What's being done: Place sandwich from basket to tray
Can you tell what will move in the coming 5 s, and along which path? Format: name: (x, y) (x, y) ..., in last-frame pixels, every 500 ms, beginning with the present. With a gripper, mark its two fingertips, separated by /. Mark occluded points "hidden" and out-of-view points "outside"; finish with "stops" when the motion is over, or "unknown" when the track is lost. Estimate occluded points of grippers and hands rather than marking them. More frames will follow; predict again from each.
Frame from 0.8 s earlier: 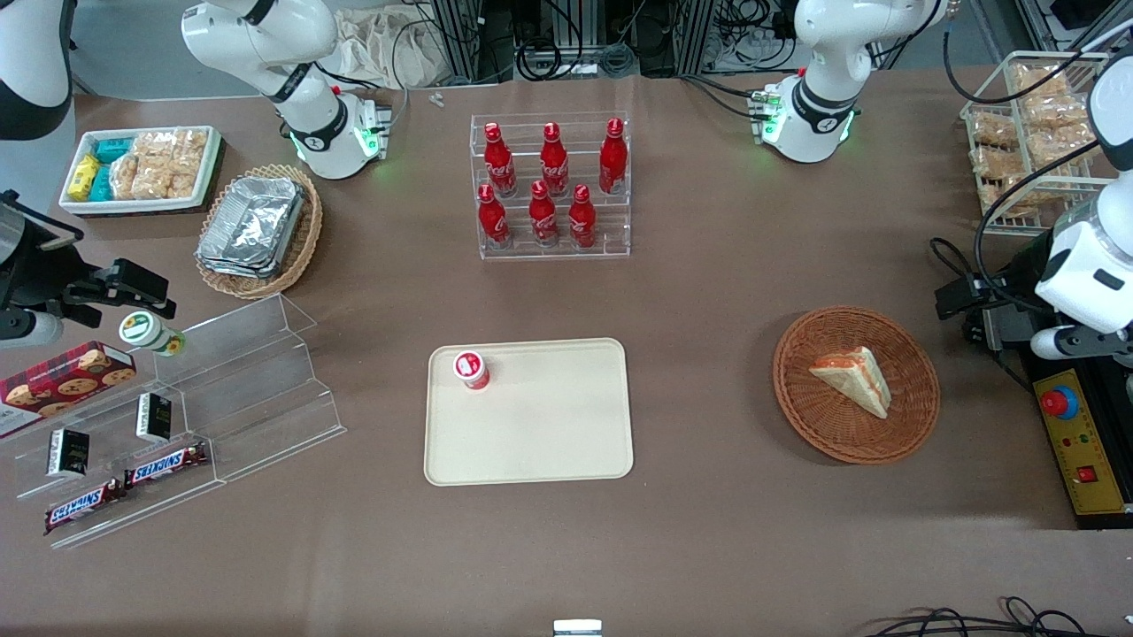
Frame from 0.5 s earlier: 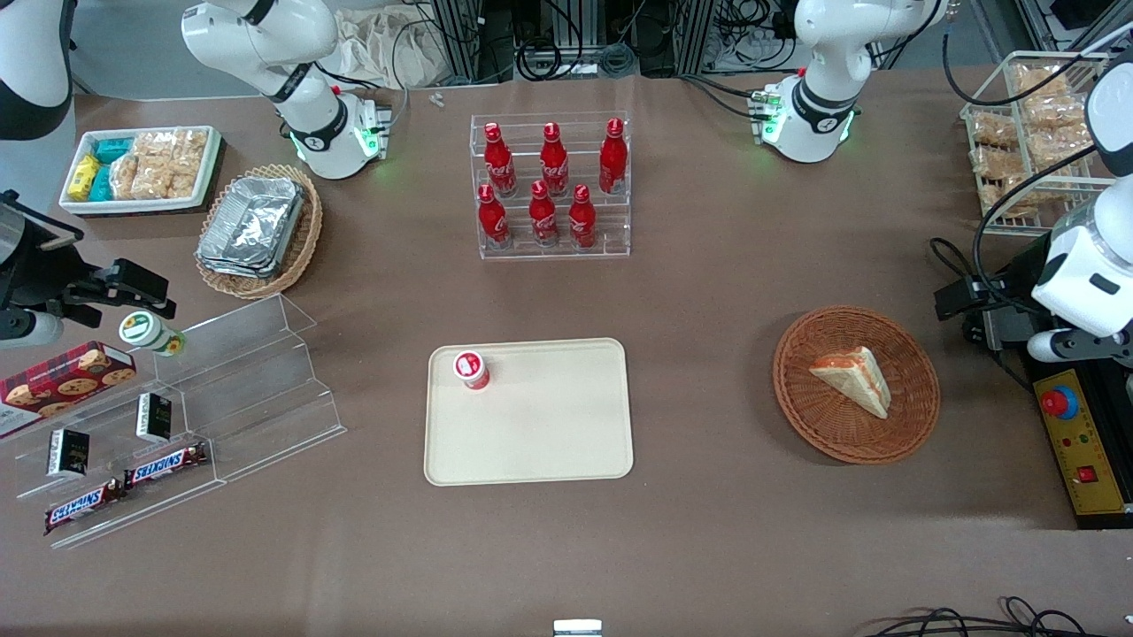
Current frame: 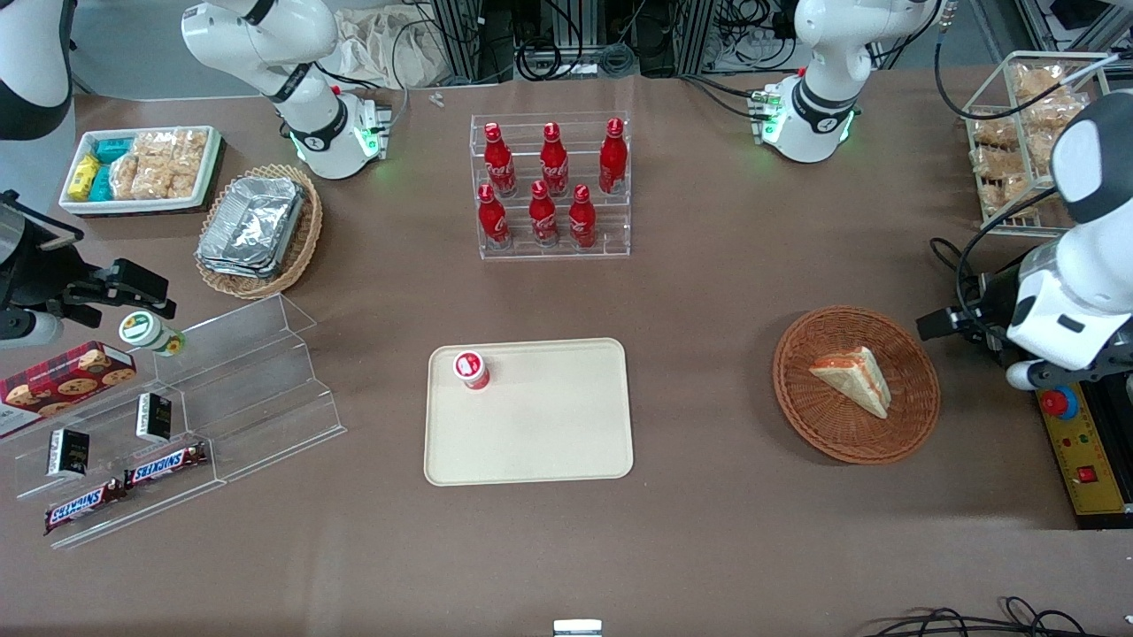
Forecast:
triangular sandwich: (857, 379) (857, 379) (857, 379) (857, 379) (857, 379) (857, 379) (858, 380) (877, 381) (883, 374) (754, 377) (691, 381)
gripper: (923, 337)/(985, 322) (887, 362)/(930, 330) (874, 368)/(907, 336) (870, 374)/(898, 340) (877, 384)/(905, 346) (852, 386)/(879, 350) (853, 385)/(868, 361) (872, 386)/(879, 375) (897, 369)/(905, 360) (749, 362)/(760, 359) (653, 374)/(663, 373)

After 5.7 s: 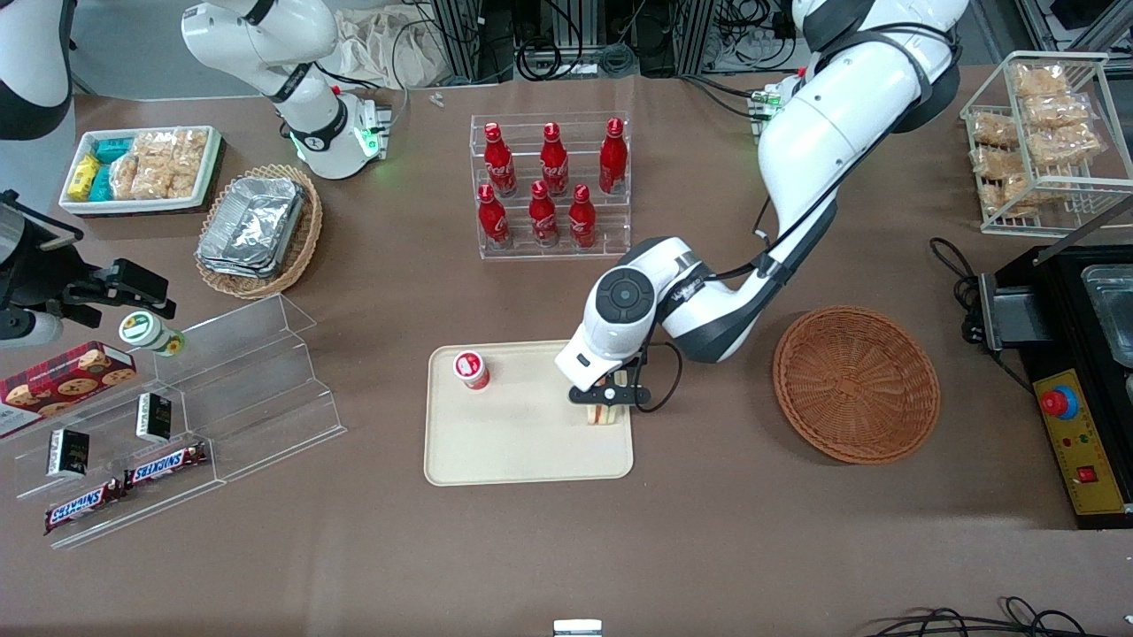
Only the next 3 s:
gripper: (599, 371)/(609, 371) (587, 377)/(612, 377) (596, 391)/(646, 387) (702, 413)/(761, 397) (824, 394)/(889, 388) (871, 359)/(937, 358) (884, 313)/(950, 314)

